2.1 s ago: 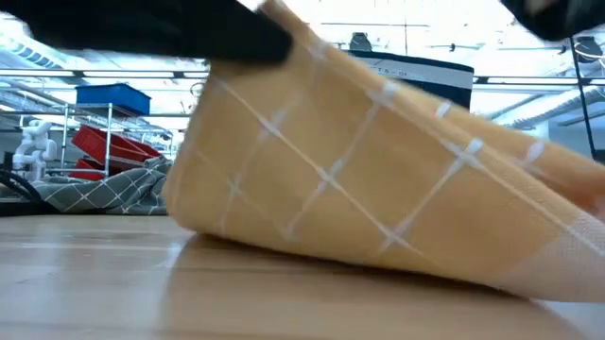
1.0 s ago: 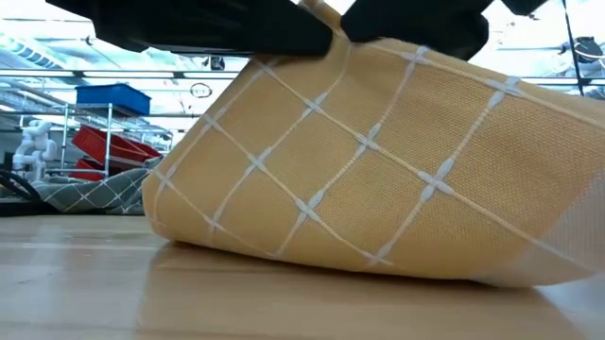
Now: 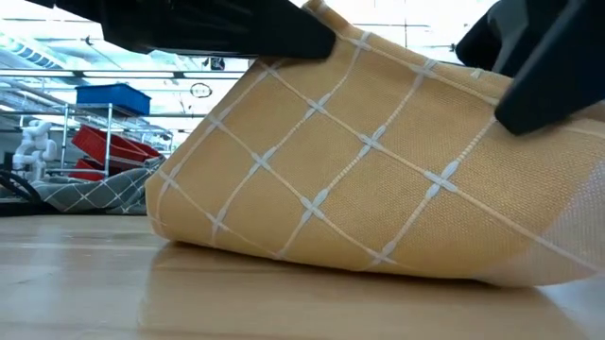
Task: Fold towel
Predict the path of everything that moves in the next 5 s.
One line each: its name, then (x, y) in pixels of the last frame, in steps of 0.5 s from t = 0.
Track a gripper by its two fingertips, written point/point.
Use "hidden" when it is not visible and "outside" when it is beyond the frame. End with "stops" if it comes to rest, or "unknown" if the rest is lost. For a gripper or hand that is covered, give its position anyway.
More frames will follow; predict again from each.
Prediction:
yellow checked towel: (385, 169) (385, 167) (381, 141) (347, 112) (315, 118) (287, 132) (286, 146) (296, 159) (291, 164) (294, 174) (378, 154)
robot's left gripper: (324, 42)/(324, 42) (323, 40)/(323, 40) (299, 8)/(299, 8) outside outside (223, 1)/(223, 1) (233, 53)/(233, 53) (247, 72)/(247, 72) (256, 83)/(256, 83) (288, 104)/(288, 104) (313, 123)/(313, 123)
robot's right gripper: (502, 122)/(472, 135) (567, 165)/(520, 173) outside outside outside (388, 65)/(388, 65) (379, 90)/(379, 90) (353, 90)/(353, 90) (338, 92)/(338, 92) (342, 91)/(342, 91) (419, 90)/(419, 90)

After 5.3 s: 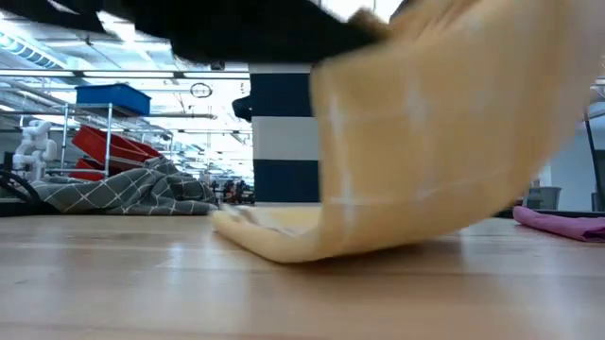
yellow checked towel: (429, 143) (472, 149) (416, 126) (402, 132) (397, 136) (420, 127) (435, 140) (442, 154) (449, 169) (435, 185) (410, 185)
robot's left gripper: (369, 53)/(369, 53) outside outside outside outside outside outside outside (367, 16)/(367, 16) (366, 67)/(366, 67) (371, 75)/(371, 75)
robot's right gripper: outside outside outside outside outside outside outside outside outside (499, 87)/(497, 87) (486, 85)/(484, 86)

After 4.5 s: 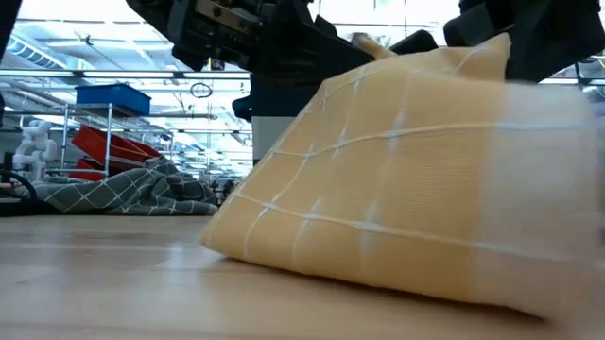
yellow checked towel: (435, 185) (410, 185) (408, 189) (415, 182) (421, 155) (426, 135) (395, 148) (388, 159) (398, 161) (400, 164) (400, 168)
robot's left gripper: (366, 67)/(366, 67) (371, 75)/(371, 75) (372, 75)/(372, 75) (375, 53)/(375, 53) (392, 9)/(392, 9) outside outside (407, 30)/(407, 30) (407, 44)/(407, 43) (404, 53)/(404, 53) (401, 61)/(401, 61)
robot's right gripper: (499, 87)/(497, 87) (486, 85)/(484, 86) (531, 102)/(472, 133) outside/(524, 81) outside (494, 245)/(459, 247) (442, 108)/(403, 138) (343, 216)/(339, 210) (364, 229)/(370, 219) (283, 107)/(302, 125) (385, 146)/(379, 162)

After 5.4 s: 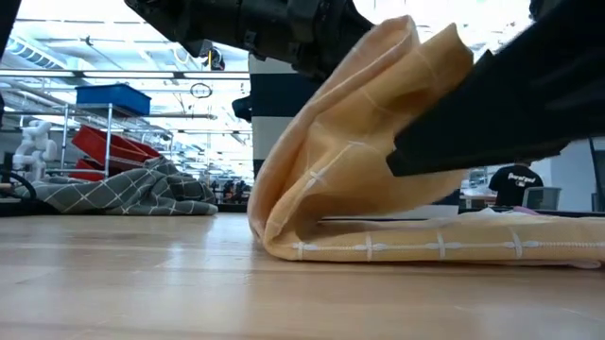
yellow checked towel: (400, 171) (416, 182) (433, 192) (432, 195) (436, 198) (477, 208) (518, 218) (527, 221) (525, 226) (513, 232) (493, 222)
robot's left gripper: (397, 66)/(406, 52) (393, 82)/(401, 66) (368, 129)/(370, 118) (355, 148)/(356, 136) (347, 158)/(346, 148) (347, 157)/(344, 145) (347, 157)/(344, 146) (349, 154)/(346, 143) (352, 151)/(350, 139) (346, 158)/(342, 147) (324, 178)/(315, 171)
robot's right gripper: (400, 147)/(391, 165) (525, 142)/(490, 147) (601, 145)/(552, 132) (553, 176)/(483, 138) (504, 178)/(494, 170) (602, 160)/(602, 160) outside outside/(574, 53) (597, 253)/(551, 227) (572, 245)/(535, 224) (378, 189)/(370, 179)

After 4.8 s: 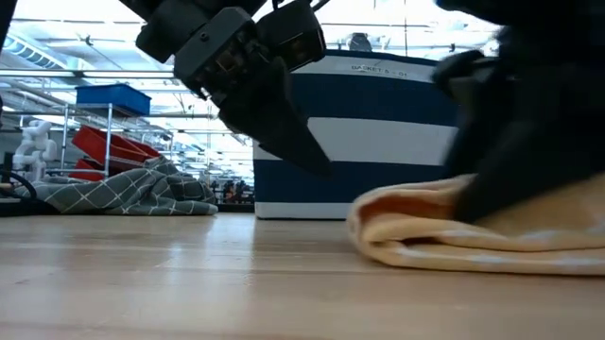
yellow checked towel: (499, 230) (485, 210) (485, 216) (491, 228) (467, 227) (493, 196) (524, 177) (523, 182) (515, 183) (509, 178) (502, 173)
robot's left gripper: (329, 174)/(321, 166) (324, 177)/(313, 170) (344, 157)/(336, 147) (350, 151)/(343, 140) (350, 151)/(343, 140) (350, 151)/(343, 140) (350, 151)/(343, 141) (348, 153)/(344, 146) (377, 188)/(387, 201) (390, 169)/(399, 187) (408, 148)/(416, 162)
robot's right gripper: (454, 217)/(435, 202) (461, 154)/(433, 150) outside/(524, 189) outside/(549, 236) (575, 282)/(568, 278) (531, 190)/(530, 190) (523, 152)/(523, 152) (511, 169)/(511, 169) (511, 170)/(511, 170) (500, 152)/(500, 152) (481, 144)/(481, 144)

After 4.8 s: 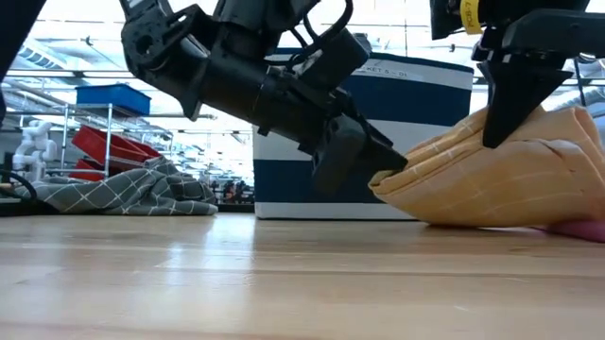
yellow checked towel: (504, 173) (500, 170) (502, 158) (506, 157) (510, 155) (507, 148) (512, 137) (524, 140) (527, 151) (527, 156) (521, 155)
robot's left gripper: (389, 142)/(402, 161) (395, 138)/(405, 160) (416, 133)/(422, 149) (403, 145)/(410, 163) (417, 138)/(418, 140) (433, 98)/(434, 99) (440, 87)/(441, 87) (456, 82)/(456, 83) (443, 100)/(443, 102) (434, 122)/(434, 123) (431, 130)/(432, 132)
robot's right gripper: (489, 145)/(489, 145) (483, 140)/(483, 140) (481, 120)/(481, 120) (481, 120)/(481, 120) (485, 120)/(485, 120) (475, 114)/(475, 114) (528, 87)/(523, 87) outside outside outside outside/(566, 17)

